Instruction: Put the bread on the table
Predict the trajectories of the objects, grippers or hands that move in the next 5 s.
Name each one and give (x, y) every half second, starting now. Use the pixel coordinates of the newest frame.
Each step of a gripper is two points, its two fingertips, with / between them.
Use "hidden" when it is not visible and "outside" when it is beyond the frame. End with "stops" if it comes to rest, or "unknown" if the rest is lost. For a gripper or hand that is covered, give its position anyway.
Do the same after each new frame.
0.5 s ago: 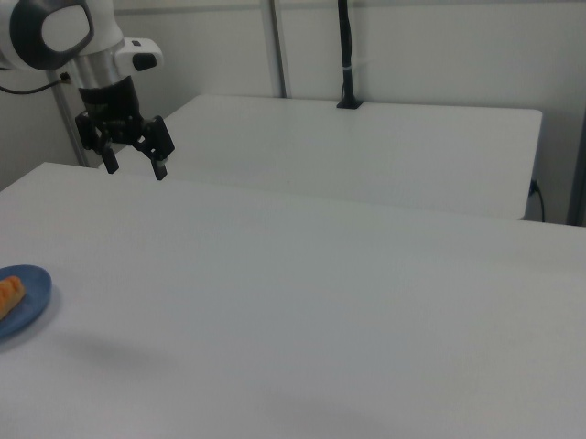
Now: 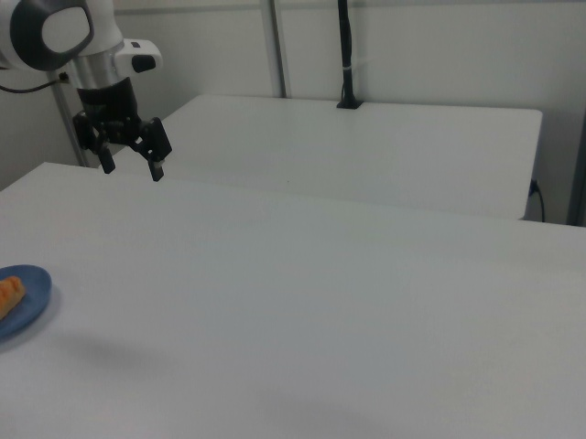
golden bread roll: (2, 300) (2, 300) (2, 300) (2, 300) (2, 300) (2, 300) (2, 300) (2, 298) (9, 282) (15, 265) (23, 246)
gripper: (159, 180)/(114, 173) (144, 185)/(99, 179) (94, 206)/(47, 199) (43, 240)/outside (12, 261)/outside outside (4, 291)/outside (9, 300)/outside (6, 307)/outside (20, 293)/(10, 292) (25, 248)/(14, 246)

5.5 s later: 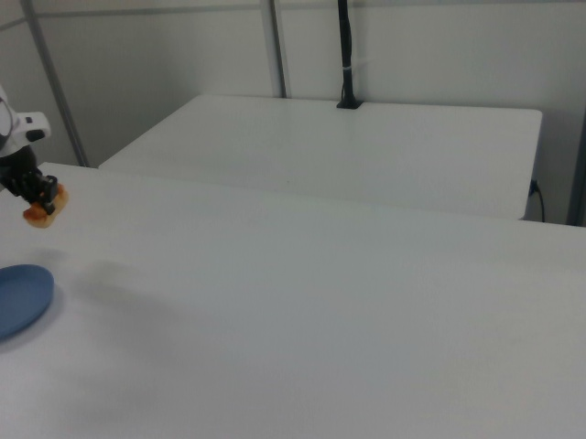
golden bread roll: (47, 206) (73, 208) (98, 211) (102, 215) (105, 219) stops
gripper: (52, 211)/(40, 209) (95, 210)/(82, 208) (107, 217)/(94, 215) (110, 222)/(91, 219) (115, 220)/(83, 213) (113, 199)/(81, 192) (86, 183)/(55, 174) (62, 169)/(35, 155) (92, 183)/(62, 167) (119, 173)/(81, 159) (149, 168)/(105, 161)

